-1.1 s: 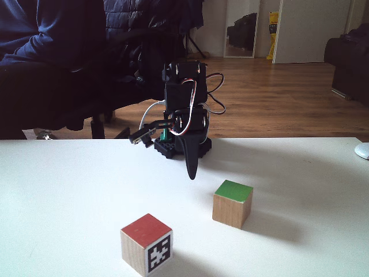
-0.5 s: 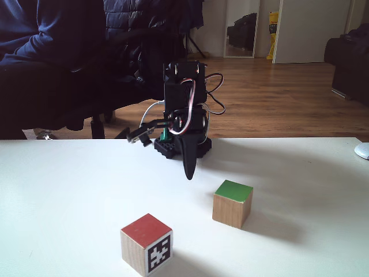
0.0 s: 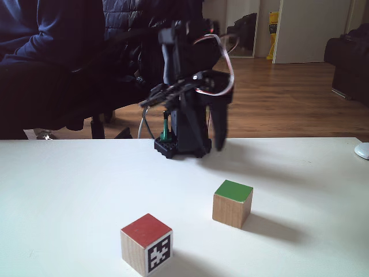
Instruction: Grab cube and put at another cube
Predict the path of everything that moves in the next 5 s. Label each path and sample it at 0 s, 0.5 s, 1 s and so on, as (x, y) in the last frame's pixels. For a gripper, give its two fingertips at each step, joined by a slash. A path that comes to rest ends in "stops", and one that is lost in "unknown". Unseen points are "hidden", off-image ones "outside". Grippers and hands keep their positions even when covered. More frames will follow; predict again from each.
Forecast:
green-topped wooden cube: (232, 204) (232, 204) (232, 204) (234, 205) (234, 205) (226, 200) (210, 188) (167, 177) (146, 192) (143, 204) (145, 206)
gripper: (209, 154)/(216, 153) (210, 165)/(247, 169) (215, 179)/(253, 188) (222, 192)/(260, 202) (220, 199)/(258, 209) (220, 205)/(246, 213) (206, 186)/(230, 194) (163, 173)/(179, 181) (141, 190)/(153, 202) (139, 200)/(151, 215) (141, 202)/(154, 217)

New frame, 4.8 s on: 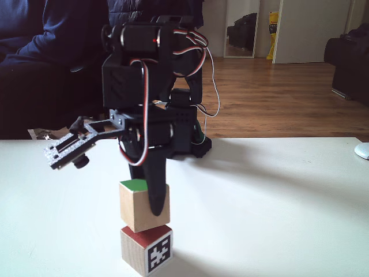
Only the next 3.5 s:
green-topped wooden cube: (145, 205) (146, 207) (148, 212) stops
gripper: (140, 200)/(152, 215) (142, 202)/(155, 217) (142, 199)/(158, 219) (143, 181)/(158, 200) (191, 156)/(197, 158) (210, 176)/(213, 171) (194, 185)/(198, 181) (188, 180)/(188, 180)

